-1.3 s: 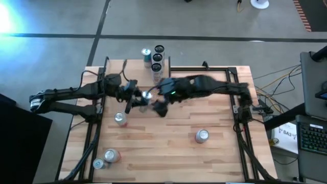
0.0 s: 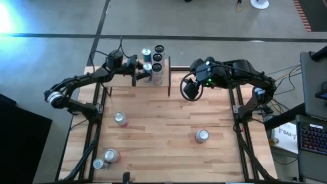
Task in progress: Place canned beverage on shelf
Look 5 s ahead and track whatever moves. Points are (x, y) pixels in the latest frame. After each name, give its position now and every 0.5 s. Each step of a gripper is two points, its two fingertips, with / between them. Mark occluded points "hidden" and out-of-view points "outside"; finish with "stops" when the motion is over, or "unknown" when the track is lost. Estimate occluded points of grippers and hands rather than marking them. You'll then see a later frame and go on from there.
robot's left gripper: (150, 69)/(150, 74) (148, 65)/(148, 70) (147, 64)/(148, 72) (143, 62)/(145, 70) (137, 66)/(140, 74) (139, 66)/(143, 73) (137, 68)/(141, 75) (127, 81)/(128, 88) (123, 90)/(124, 96) (116, 101)/(116, 106) (109, 107)/(108, 111)
robot's right gripper: (184, 80)/(189, 72) (185, 80)/(191, 72) (185, 79)/(191, 72) (185, 80)/(191, 72) (183, 80)/(189, 73) (183, 81)/(189, 74) (183, 80)/(189, 73) (158, 88)/(162, 81) (148, 104)/(151, 98) (149, 119)/(154, 115) (138, 122)/(143, 118)

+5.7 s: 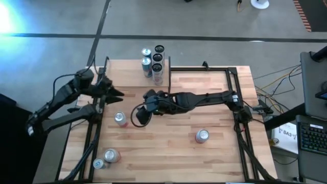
slim blue can: (101, 164) (101, 164) (101, 164) (101, 164) (101, 164) (101, 164) (101, 164) (101, 164) (102, 166) (110, 167) (124, 158)
robot's left gripper: (125, 96)/(124, 100) (134, 99)/(134, 104) (131, 107)/(132, 111) (127, 128)/(128, 131) (103, 153)/(107, 157) (95, 154)/(100, 161) (99, 153)/(102, 168) (101, 158)/(102, 172) (100, 161)/(101, 168) (103, 165)/(104, 172) (122, 151)/(121, 159)
robot's right gripper: (138, 109)/(144, 103) (153, 119)/(158, 113) (157, 122)/(161, 116) (154, 135)/(156, 128) (155, 140)/(157, 134) (150, 139)/(153, 133) (151, 140)/(153, 133) (151, 140)/(153, 133) (150, 139)/(153, 133) (147, 138)/(150, 132) (143, 144)/(142, 138)

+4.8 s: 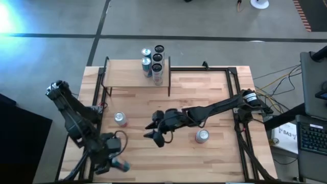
slim blue can: (119, 164) (132, 150) (141, 139) (143, 137) (143, 135) (141, 122) (142, 115) (141, 113) (140, 112) (137, 100) (138, 84)
robot's left gripper: (115, 158)/(114, 166) (128, 146)/(127, 153) (138, 133)/(136, 141) (139, 132)/(138, 140) (140, 120)/(139, 134) (136, 102)/(139, 115) (134, 101)/(134, 114) (140, 102)/(140, 116) (141, 105)/(141, 112) (134, 93)/(136, 100) (138, 77)/(140, 83)
robot's right gripper: (144, 136)/(146, 129) (141, 143)/(140, 136) (142, 143)/(142, 133) (143, 144)/(142, 136) (143, 141)/(143, 135) (139, 127)/(140, 119) (140, 116)/(142, 108) (138, 116)/(140, 109) (139, 118)/(140, 110) (149, 118)/(155, 110) (165, 108)/(173, 101)

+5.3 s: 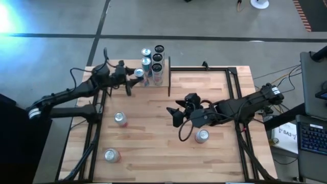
slim blue can: (142, 77) (148, 77) (145, 76) stops
robot's left gripper: (141, 72)/(143, 77) (149, 72)/(150, 78) (145, 70)/(147, 75) (146, 70)/(147, 76) (147, 69)/(148, 76) (146, 68)/(148, 76) (142, 63)/(144, 73) (135, 60)/(137, 69) (130, 79)/(131, 85) (135, 88)/(136, 92) (134, 100)/(134, 104)
robot's right gripper: (167, 108)/(175, 102) (168, 106)/(177, 100) (170, 104)/(179, 99) (170, 103)/(179, 98) (170, 103)/(179, 98) (170, 103)/(179, 98) (170, 103)/(179, 98) (169, 110)/(177, 103) (171, 124)/(179, 117) (165, 124)/(171, 118) (189, 143)/(196, 138)

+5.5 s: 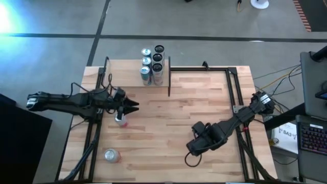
silver and pink can: (202, 136) (202, 136) (201, 136) (200, 136) hidden (170, 129) (156, 122) (158, 119) (159, 118) (155, 110) (141, 89)
robot's left gripper: (139, 105)/(139, 109) (138, 104)/(138, 109) (135, 107)/(136, 111) (135, 102)/(137, 106) (138, 100)/(139, 106) (148, 108)/(146, 118) (155, 112)/(150, 124) (163, 113)/(159, 125) (162, 117)/(160, 124) (159, 111)/(157, 118) (139, 84)/(138, 92)
robot's right gripper: (195, 145)/(205, 138) (198, 139)/(208, 131) (198, 140)/(206, 134) (192, 141)/(200, 135) (183, 139)/(191, 133) (170, 131)/(177, 125) (157, 123)/(162, 115) (159, 121)/(164, 113) (159, 123)/(164, 114) (171, 102)/(181, 93) (180, 104)/(191, 95)

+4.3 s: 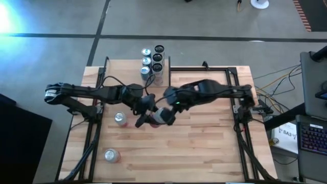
silver and pink can: (160, 117) (147, 99) (133, 74) (134, 68) (135, 63) (136, 60) stops
robot's left gripper: (161, 116)/(159, 123) (149, 96)/(147, 104) (135, 72)/(136, 79) (131, 61)/(132, 67) (137, 57)/(137, 62) (138, 60)/(138, 65) (137, 59)/(138, 66) (135, 55)/(136, 63) (131, 50)/(134, 59) (128, 42)/(131, 50) (126, 50)/(128, 57)
robot's right gripper: (161, 116)/(168, 106) (181, 100)/(191, 92) (178, 105)/(189, 96) (179, 110)/(190, 101) (181, 109)/(192, 101) (181, 107)/(192, 99) (181, 108)/(192, 99) (181, 107)/(192, 98) (181, 107)/(192, 97) (181, 106)/(192, 96) (181, 99)/(192, 88)

